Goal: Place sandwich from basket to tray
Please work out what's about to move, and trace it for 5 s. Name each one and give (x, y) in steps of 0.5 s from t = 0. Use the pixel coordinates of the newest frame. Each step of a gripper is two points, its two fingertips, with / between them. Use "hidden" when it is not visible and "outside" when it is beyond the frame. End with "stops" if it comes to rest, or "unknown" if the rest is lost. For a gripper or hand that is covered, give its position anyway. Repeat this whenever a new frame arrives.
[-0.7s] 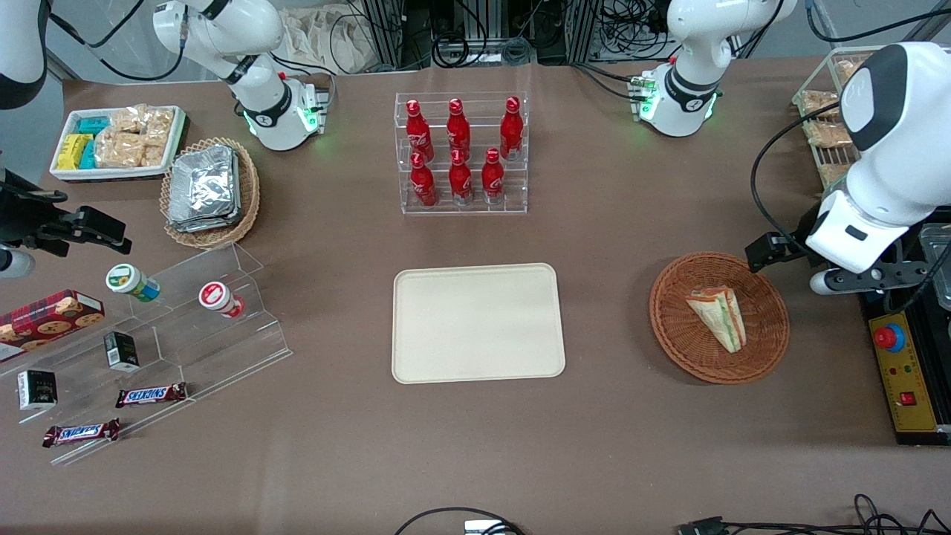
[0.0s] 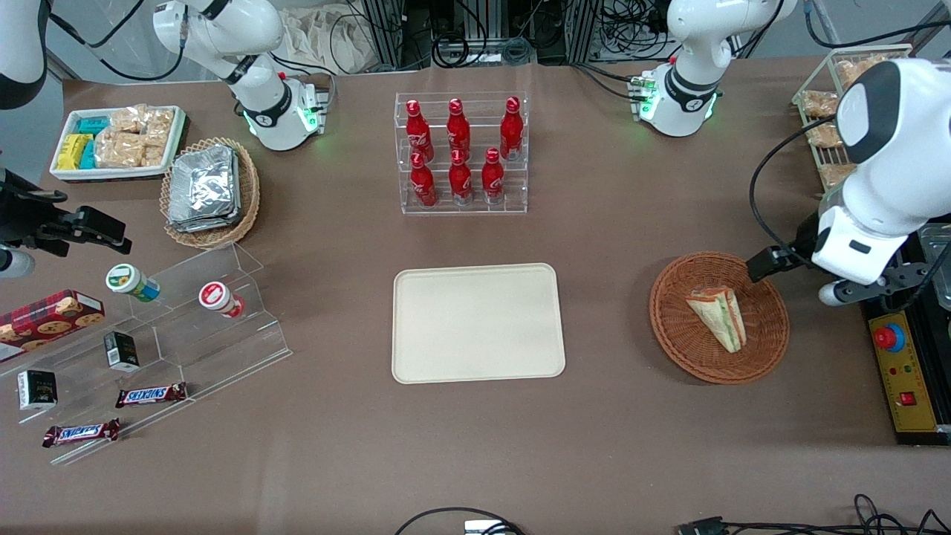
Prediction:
wrapped triangular sandwich: (719, 317) (719, 317) (719, 317) (719, 317) (723, 316) (736, 313) (686, 314) (605, 320) hidden hidden hidden
gripper: (755, 277)/(805, 263) (741, 303)/(779, 283) (724, 321)/(752, 296) (710, 325)/(737, 301) (714, 319)/(729, 307) (744, 309)/(750, 305) (693, 308)/(700, 305) (604, 322)/(611, 319) (537, 315)/(544, 314) (537, 315)/(546, 314) (525, 316)/(561, 312)

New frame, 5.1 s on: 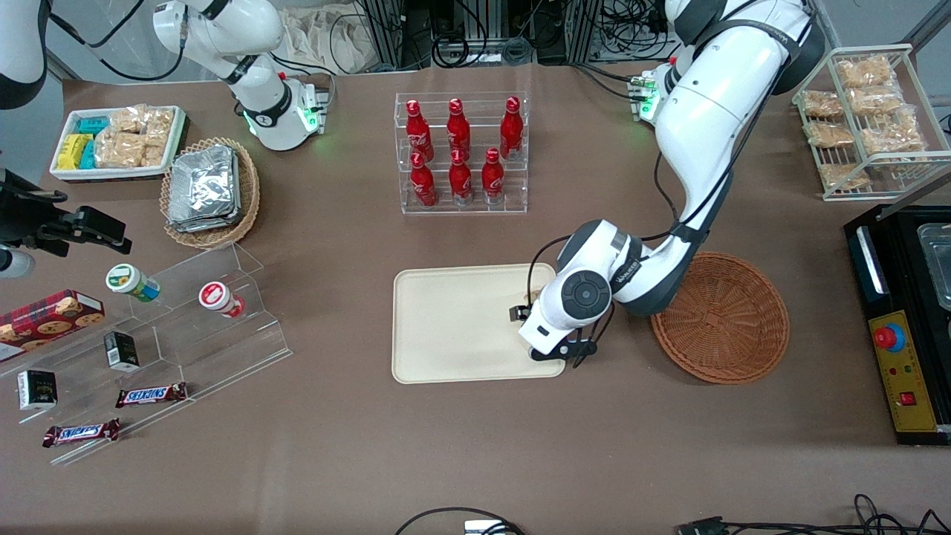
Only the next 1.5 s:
gripper: (523, 316)/(563, 311) (534, 311)/(575, 306) (592, 286)/(636, 280) (693, 285)/(743, 273)

